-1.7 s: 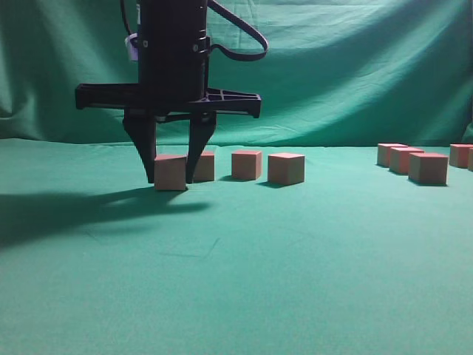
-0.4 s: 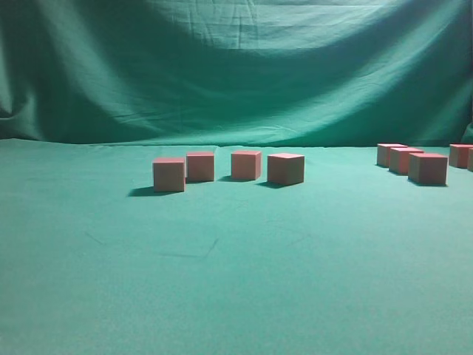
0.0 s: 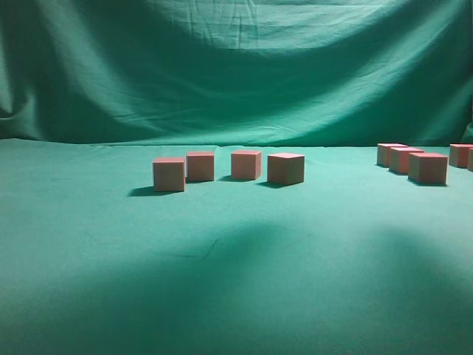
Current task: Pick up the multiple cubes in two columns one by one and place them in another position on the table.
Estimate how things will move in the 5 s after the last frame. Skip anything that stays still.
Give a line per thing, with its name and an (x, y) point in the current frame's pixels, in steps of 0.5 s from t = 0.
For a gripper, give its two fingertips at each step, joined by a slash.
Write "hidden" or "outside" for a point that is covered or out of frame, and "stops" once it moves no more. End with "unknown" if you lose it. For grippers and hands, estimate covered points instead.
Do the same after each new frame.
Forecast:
pink cube: (428, 169) (428, 169) (428, 168) (436, 153) (381, 125) (270, 96) (207, 118) (185, 174) (188, 177) stops
black gripper: outside (404, 143)/(466, 141) (403, 162)/(455, 160) (412, 164)/(454, 160) (356, 138)/(396, 130) (240, 112)/(283, 101) (176, 133)/(220, 124) (156, 187)/(198, 180) (160, 189)/(200, 181) stops

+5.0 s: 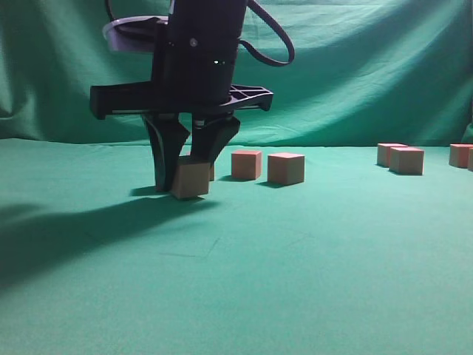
pink cube: hidden hidden hidden hidden hidden hidden hidden hidden hidden (370, 64) (299, 57)
black gripper: (163, 191)/(200, 182) (149, 194)/(211, 182) (136, 197)/(221, 181) outside outside outside outside outside outside (350, 70)/(387, 64) (280, 64)/(314, 59)

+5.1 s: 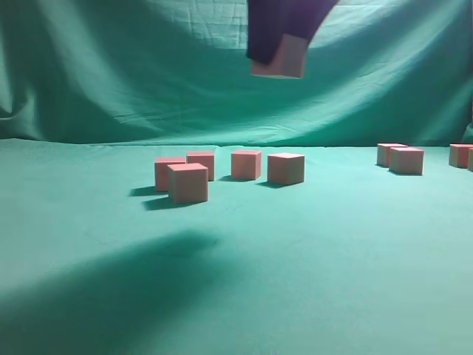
pink cube: (279, 55) (257, 113) (242, 154) (234, 169) (228, 182) (226, 186) stops
black gripper: (259, 62)/(293, 58) (242, 122)/(270, 115) (229, 163)/(253, 155) (219, 179)/(245, 170) (213, 191)/(238, 181) (213, 195)/(237, 185) (212, 196)/(241, 183) (206, 191)/(259, 167) (275, 13)/(323, 12) (414, 18)/(472, 16) (393, 89)/(450, 87)

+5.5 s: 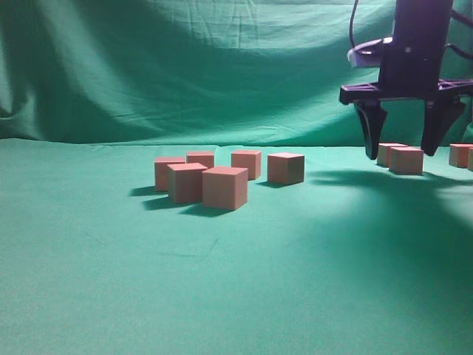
pink cube: (406, 160) (401, 160) (415, 91) (370, 37) (318, 71) (299, 137) (292, 172) (286, 188) (284, 196) (284, 197) (280, 197)
black gripper: (372, 158)/(429, 155) (382, 170)/(414, 167) (395, 101)/(430, 98) (345, 50)/(388, 45) (287, 86)/(338, 83) (266, 152)/(318, 149) (262, 187)/(309, 182) (257, 203)/(303, 197) (257, 212)/(302, 204) (256, 210)/(306, 202) (239, 180)/(335, 172)

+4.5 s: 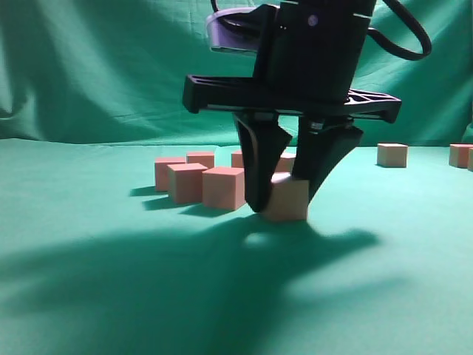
pink cube: (472, 160) (472, 160) (472, 160) (472, 160) (472, 160) (472, 160) (472, 160) hidden hidden (329, 86) (313, 121)
black gripper: (257, 212)/(305, 203) (239, 181)/(334, 173) (334, 7)/(414, 0) outside (468, 121)/(472, 118) (459, 161)/(472, 160) (468, 165)/(472, 164) outside outside (312, 80)/(353, 83) (297, 118)/(335, 116)

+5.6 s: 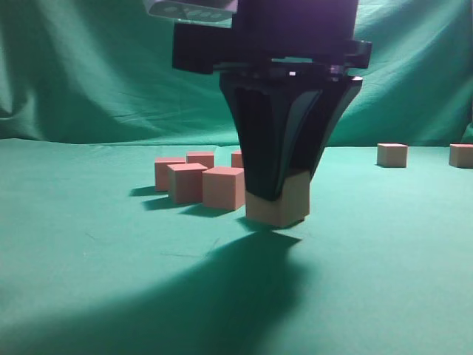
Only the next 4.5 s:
pink cube: (278, 197) (277, 197) (281, 212) (285, 214) stops
pink cube: (392, 155) (392, 155) (392, 155) (392, 155) (392, 155) (392, 155) (391, 155) (391, 155) (390, 155) (386, 95)
black gripper: (265, 200)/(297, 189) (265, 199)/(297, 188) (269, 216)/(301, 202) (253, 223)/(314, 192) outside (415, 15)/(472, 10) (405, 49)/(456, 45) (390, 102)/(431, 98) (376, 156)/(406, 152) (368, 103)/(399, 97)

